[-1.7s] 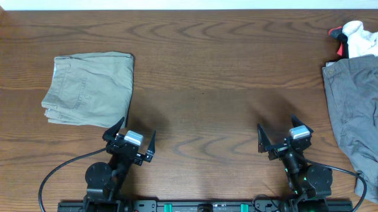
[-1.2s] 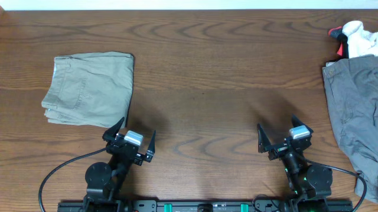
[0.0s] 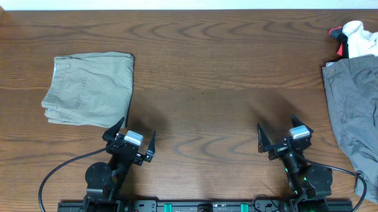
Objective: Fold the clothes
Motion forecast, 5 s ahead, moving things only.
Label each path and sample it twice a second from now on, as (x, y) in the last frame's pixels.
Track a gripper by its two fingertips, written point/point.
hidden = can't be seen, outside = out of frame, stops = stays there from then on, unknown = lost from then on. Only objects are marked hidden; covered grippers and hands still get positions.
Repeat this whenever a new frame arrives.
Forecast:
robot's left gripper: (123, 118)/(153, 129) (123, 118)/(153, 129) (123, 118)/(153, 129) (123, 118)/(153, 129) (123, 118)/(153, 129) (117, 114)/(148, 122) (113, 87)/(146, 89) (119, 80)/(151, 80) (120, 84)/(151, 84) stops
robot's right gripper: (258, 124)/(289, 115) (258, 124)/(289, 115) (258, 124)/(289, 115) (258, 124)/(289, 115) (253, 128)/(281, 116) (250, 131)/(275, 115) (248, 101)/(274, 93) (271, 76)/(299, 81) (318, 59)/(340, 73) (333, 62)/(351, 76) (330, 67)/(330, 67)

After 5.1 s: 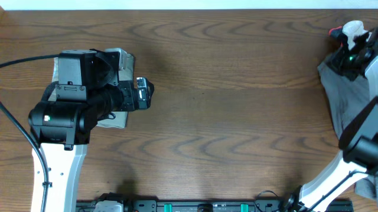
gray shorts: (360, 117) (355, 116) (350, 115) (349, 116) (343, 116) (259, 100) (234, 98) (234, 98) (234, 98) (235, 98) (243, 93)
robot's left gripper: (120, 84)/(151, 84) (113, 84)/(146, 83) (105, 94)/(139, 93) (106, 92)/(140, 92) (105, 93)/(140, 92) (84, 90)/(124, 88) (88, 87)/(126, 86) (119, 85)/(149, 84) (127, 90)/(155, 89) stops
robot's right gripper: (327, 59)/(327, 59) (230, 48)/(230, 48) (258, 52)/(276, 56) (296, 66)/(314, 75) (294, 65)/(294, 65) (214, 65)/(214, 65) (211, 80)/(220, 74) (263, 82)/(285, 87) (287, 112)/(302, 118) (263, 97)/(263, 97) (271, 62)/(271, 62)

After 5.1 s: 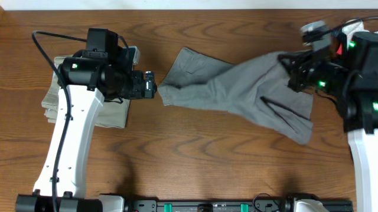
gray shorts: (245, 92) (250, 89) (251, 89) (249, 93) (247, 96) (247, 96) (245, 93) (226, 95) (198, 102) (199, 103) (213, 98)
robot's left gripper: (126, 86)/(155, 86) (126, 83)/(154, 84) (127, 86)/(156, 87) (142, 73)/(170, 78) (165, 68)/(188, 72) (178, 67)/(189, 70) (184, 60)/(184, 60) (161, 40)/(162, 40) (154, 39)/(155, 39) (139, 65)/(152, 68) (145, 76)/(160, 80)
robot's right gripper: (282, 55)/(282, 55) (294, 47)/(294, 47) (298, 50)/(300, 50) (290, 55)/(302, 59) (277, 77)/(289, 81) (277, 80)/(288, 83) (279, 81)/(289, 84) (288, 82)/(305, 88) (258, 98)/(276, 100) (248, 102)/(248, 102) (287, 84)/(287, 84)

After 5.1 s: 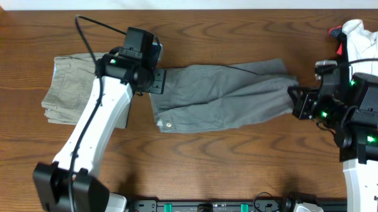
gray shorts: (219, 97) (228, 99) (228, 101) (227, 99) (222, 92) (209, 100) (212, 94) (213, 89) (208, 100) (214, 111) (231, 96)
robot's left gripper: (146, 78)/(162, 81) (155, 78)/(173, 81) (163, 72)/(179, 75) (173, 70)/(173, 70) (150, 49)/(151, 49) (146, 54)/(147, 54) (146, 53)/(146, 54) (132, 49)/(133, 49) (88, 54)/(90, 55) (72, 52)/(74, 52) outside
robot's right gripper: (289, 91)/(289, 91) (293, 96)/(312, 100) (291, 96)/(312, 102) (293, 93)/(313, 99) (277, 84)/(297, 89) (244, 91)/(256, 92) (250, 85)/(250, 85) (316, 74)/(316, 74) (362, 83)/(362, 83) outside (374, 25)/(376, 26)

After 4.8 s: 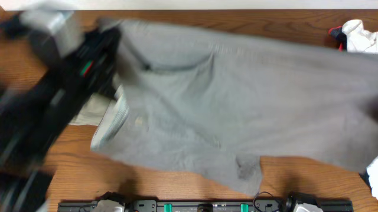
gray shorts: (232, 102) (229, 86) (227, 89) (226, 91) (226, 91) (226, 91) (226, 91) (226, 91) (236, 94) (245, 96) (248, 95)
robot's left gripper: (119, 10)/(120, 11) outside/(170, 3) (102, 24)/(137, 29) (99, 66)/(132, 71) (89, 91)/(124, 94) (120, 103)/(147, 105) (122, 101)/(149, 103) (125, 99)/(151, 101) (125, 98)/(152, 100) (126, 98)/(152, 100) (148, 106)/(171, 111)
robot's right gripper: outside (324, 14)/(346, 23) (337, 43)/(365, 54) (319, 67)/(344, 75) (302, 91)/(327, 100) (265, 132)/(282, 139) (285, 136)/(285, 136) (276, 125)/(293, 134) (280, 134)/(280, 134) (307, 98)/(325, 108) (291, 112)/(311, 124)

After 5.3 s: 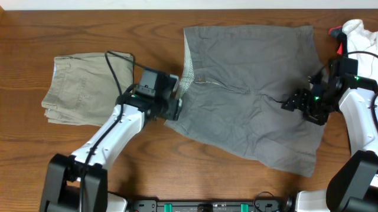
gray shorts: (250, 95) (250, 95) (250, 95) (242, 95) (234, 96) (225, 96) (217, 95) (218, 95) (218, 95) (237, 97) (237, 97)
robot's left gripper: (166, 99)/(182, 104) (182, 83)/(199, 86) (188, 84)/(199, 87) (193, 86)/(194, 86) (173, 83)/(174, 83) (162, 89)/(163, 89) (156, 89)/(157, 89) (155, 89)/(157, 89) (154, 88)/(157, 89) (149, 86)/(162, 87) (141, 86)/(156, 87)
robot's right gripper: (282, 106)/(299, 116) (261, 104)/(278, 109) (262, 104)/(279, 110) (263, 105)/(280, 110) (267, 104)/(286, 111) (284, 129)/(288, 131) (285, 126)/(285, 126) (298, 109)/(304, 115) (280, 125)/(282, 126) (308, 111)/(318, 119) (297, 105)/(303, 109)

